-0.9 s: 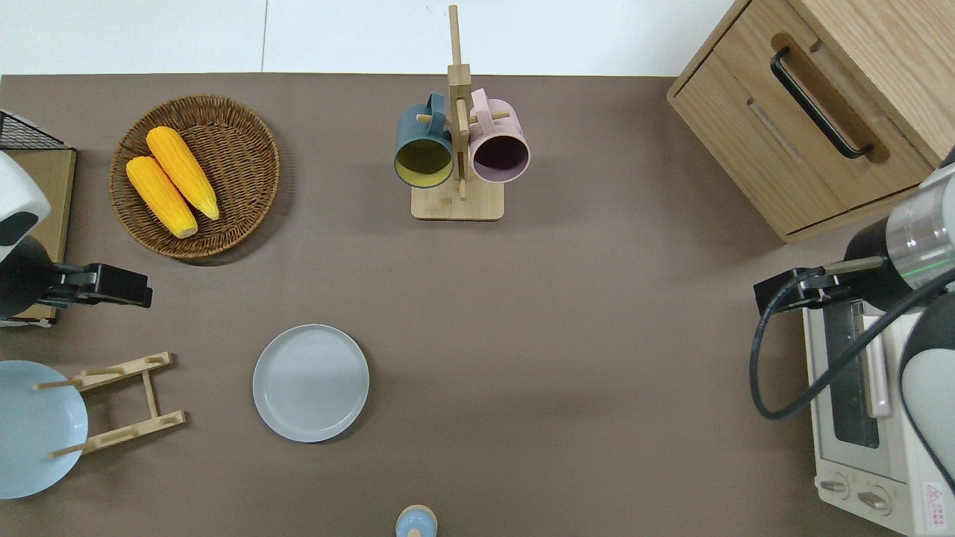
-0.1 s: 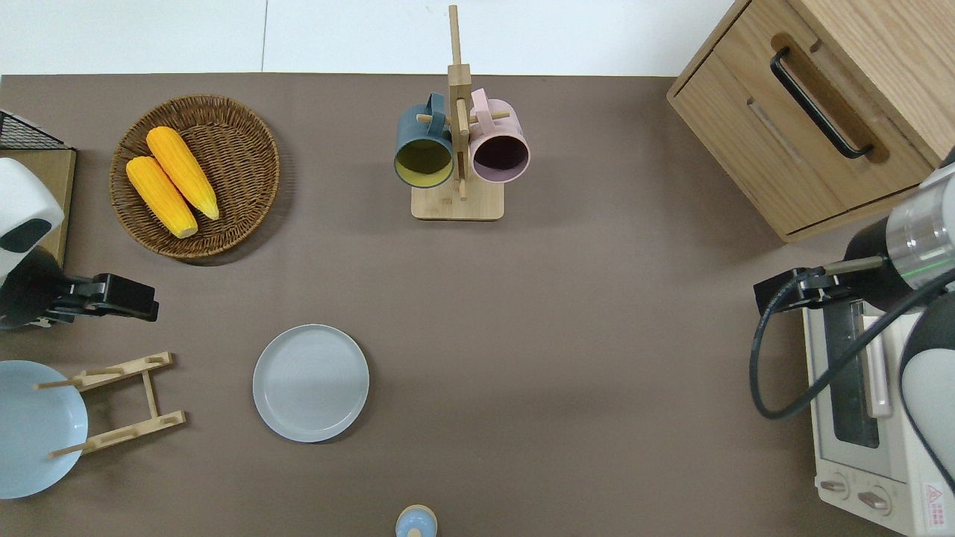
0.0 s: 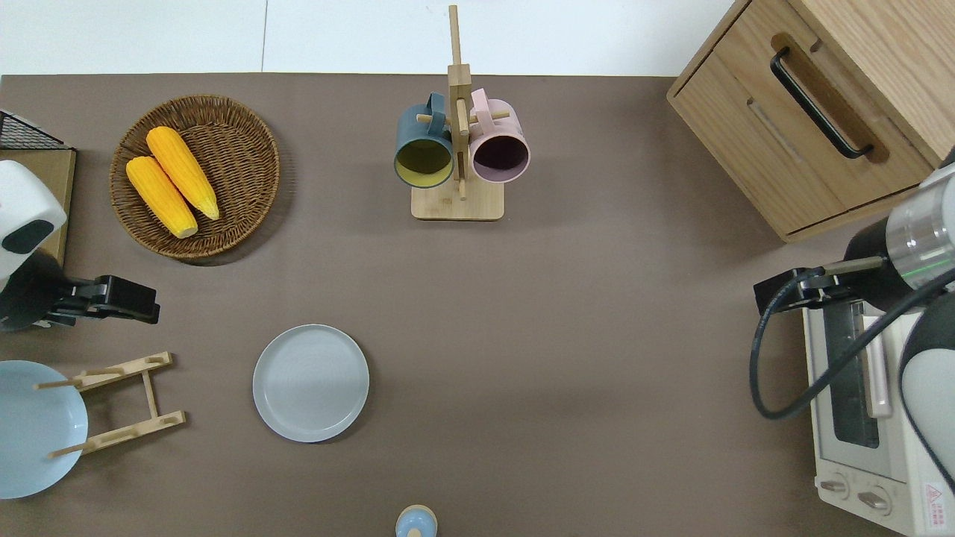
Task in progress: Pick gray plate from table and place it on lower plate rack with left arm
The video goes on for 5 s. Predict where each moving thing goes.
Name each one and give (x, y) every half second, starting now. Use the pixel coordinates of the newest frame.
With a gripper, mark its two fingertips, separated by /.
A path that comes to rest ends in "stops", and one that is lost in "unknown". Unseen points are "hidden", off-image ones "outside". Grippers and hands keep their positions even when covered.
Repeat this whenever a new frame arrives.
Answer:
gray plate: (310, 383) (310, 383) (310, 383) (310, 383) (310, 383) (310, 383) (310, 383) (314, 382) (309, 372) (288, 360) (259, 357)
robot's left gripper: (154, 315)/(76, 317) (168, 344)/(92, 349) (207, 350)/(140, 355) (242, 371)/(181, 375) (269, 386)/(214, 390) (281, 388)/(228, 392) (276, 387)/(243, 389) (263, 387)/(260, 387) (259, 382)/(257, 382) (230, 363)/(228, 363) (184, 360)/(181, 360)

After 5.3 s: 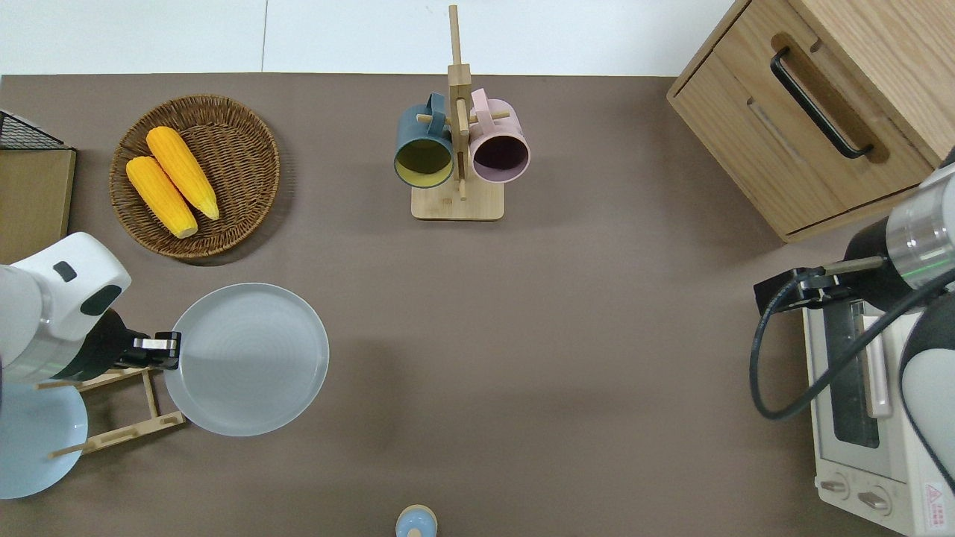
gray plate: (246, 359) (201, 373) (123, 392) (75, 418) (75, 420) (77, 421) (103, 406) stops
robot's left gripper: (175, 362)/(172, 362) (126, 373)/(123, 374) (35, 390)/(31, 390) outside outside (11, 416)/(7, 416) (47, 399)/(44, 399) (58, 396)/(36, 396) (78, 396)/(25, 394) (114, 381)/(59, 380) (158, 354)/(104, 359)

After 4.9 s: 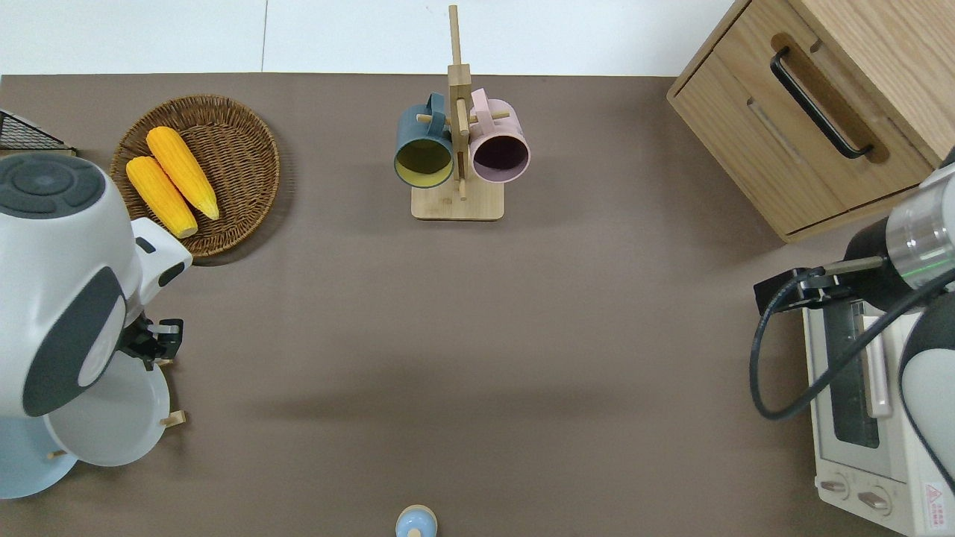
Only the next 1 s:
robot's left gripper: (149, 364)/(96, 366) (161, 338)/(110, 348) (168, 325)/(90, 337)

